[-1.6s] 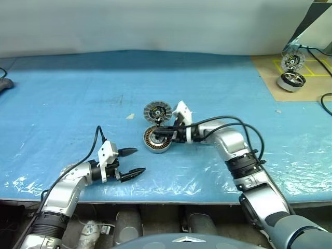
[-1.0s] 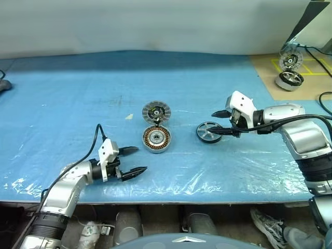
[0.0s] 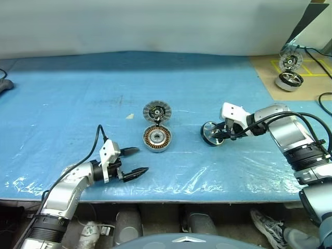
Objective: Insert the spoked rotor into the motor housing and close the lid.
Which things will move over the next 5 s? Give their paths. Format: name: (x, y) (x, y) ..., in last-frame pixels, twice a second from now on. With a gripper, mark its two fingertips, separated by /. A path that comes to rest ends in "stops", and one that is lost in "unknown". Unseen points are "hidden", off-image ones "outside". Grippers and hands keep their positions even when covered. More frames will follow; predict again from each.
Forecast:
spoked rotor: (212, 133) (182, 131) (164, 131) (161, 134) (157, 136) (157, 137) (157, 138) (158, 139) (160, 138) (161, 138) (163, 139)
round gray motor lid: (157, 112) (158, 112) (159, 112) (161, 112) (158, 111) (158, 111) (159, 112) (161, 113) (162, 113) (164, 118) (164, 129)
left gripper: (140, 149)/(149, 168) (139, 148)/(148, 166) (138, 148)/(147, 166) (138, 148)/(147, 166) (138, 149)/(147, 167) (138, 149)/(147, 167) (137, 145)/(146, 163) (136, 123)/(145, 135) (146, 96)/(151, 100) (162, 101)/(164, 102) (168, 120)/(169, 122)
right gripper: (213, 128)/(212, 136) (183, 127)/(182, 133) (165, 128)/(165, 132) (165, 129)/(163, 136) (159, 126)/(157, 134) (152, 127)/(152, 129) (155, 127)/(154, 129) (165, 125)/(165, 126) (182, 129)/(181, 130) (191, 129)/(190, 131) (205, 131)/(205, 133)

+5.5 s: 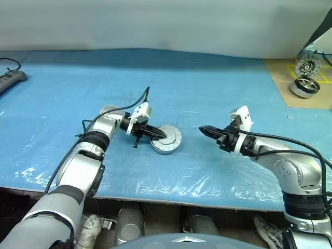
round silver motor housing: (165, 141) (162, 141) (161, 140) (160, 139) (159, 138) (160, 137) (158, 136) (156, 134) stops
round gray motor lid: (167, 137) (164, 138) (162, 137) (160, 136) (159, 134) (159, 133) (158, 132) (157, 131) (156, 131) stops
left gripper: (166, 135)/(167, 137) (149, 143)/(150, 144) (137, 152)/(138, 153) (130, 151)/(131, 152) (128, 145)/(129, 147) (131, 142)/(132, 144) (144, 140)/(145, 141) (127, 143)/(128, 145) (128, 140)/(128, 142) (129, 138)/(129, 139) (131, 138)/(131, 140)
right gripper: (200, 127)/(199, 129) (180, 124)/(173, 139) (167, 125)/(162, 145) (163, 126)/(158, 143) (162, 125)/(156, 141) (162, 123)/(156, 140) (160, 122)/(155, 139) (160, 121)/(155, 137) (159, 121)/(154, 137) (158, 121)/(152, 136) (159, 119)/(153, 134)

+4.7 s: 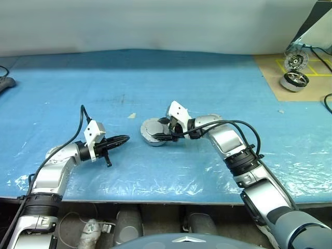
round silver motor housing: (155, 133) (156, 132) (155, 132) (153, 131) (151, 131) (148, 131) (146, 132) (144, 131) (144, 132) (151, 134) (162, 139)
round gray motor lid: (155, 130) (156, 129) (155, 128) (153, 128) (150, 128) (148, 128) (146, 128) (144, 128) (143, 128) (150, 131) (162, 135)
left gripper: (129, 136)/(130, 138) (131, 139)/(132, 140) (132, 139)/(133, 140) (132, 140)/(133, 142) (132, 140)/(133, 141) (133, 139)/(133, 141) (134, 139)/(134, 140) (134, 139)/(134, 140) (134, 139)/(134, 141) (135, 138)/(135, 140) (137, 136)/(138, 138)
right gripper: (158, 120)/(152, 136) (159, 119)/(153, 134) (158, 120)/(152, 134) (156, 119)/(149, 133) (155, 119)/(147, 132) (152, 120)/(144, 133) (150, 120)/(141, 133) (148, 119)/(140, 132) (147, 120)/(139, 134) (154, 122)/(147, 137) (165, 126)/(159, 142)

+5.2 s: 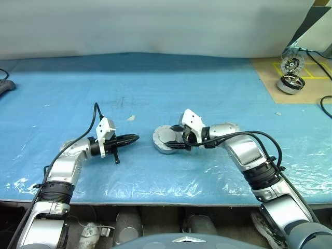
round silver motor housing: (167, 141) (168, 140) (168, 139) (170, 139) (171, 139) (172, 139) (170, 139) (170, 137) (174, 120) (170, 105) (165, 105)
round gray motor lid: (167, 137) (168, 137) (168, 136) (170, 136) (171, 136) (172, 136) (170, 135) (169, 135) (174, 117) (169, 101) (165, 101)
left gripper: (139, 135)/(139, 137) (145, 135)/(145, 137) (153, 134)/(153, 136) (159, 134)/(160, 135) (160, 134)/(161, 135) (161, 134)/(162, 135) (158, 135)/(158, 137) (156, 140)/(157, 141) (141, 117)/(142, 118) (140, 101)/(141, 106) (155, 100)/(154, 108)
right gripper: (170, 128)/(164, 144) (170, 127)/(164, 144) (171, 127)/(165, 143) (172, 127)/(165, 142) (181, 130)/(178, 139) (189, 134)/(190, 136) (174, 135)/(178, 140) (172, 135)/(176, 141) (180, 115)/(180, 124) (178, 99)/(177, 110) (173, 99)/(173, 110)

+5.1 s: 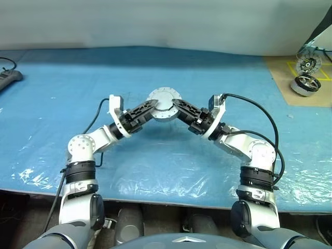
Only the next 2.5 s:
round silver motor housing: (164, 105) (168, 107) (163, 109) (159, 101) (147, 104) (134, 107)
round gray motor lid: (164, 102) (167, 105) (163, 108) (159, 100) (147, 102) (134, 104)
left gripper: (158, 100)/(157, 109) (169, 92)/(166, 102) (164, 95)/(162, 105) (159, 87)/(157, 98) (145, 89)/(143, 101) (131, 91)/(130, 105)
right gripper: (172, 100)/(173, 110) (174, 102)/(174, 113) (170, 104)/(172, 115) (172, 97)/(173, 109) (169, 105)/(171, 113) (167, 114)/(169, 116)

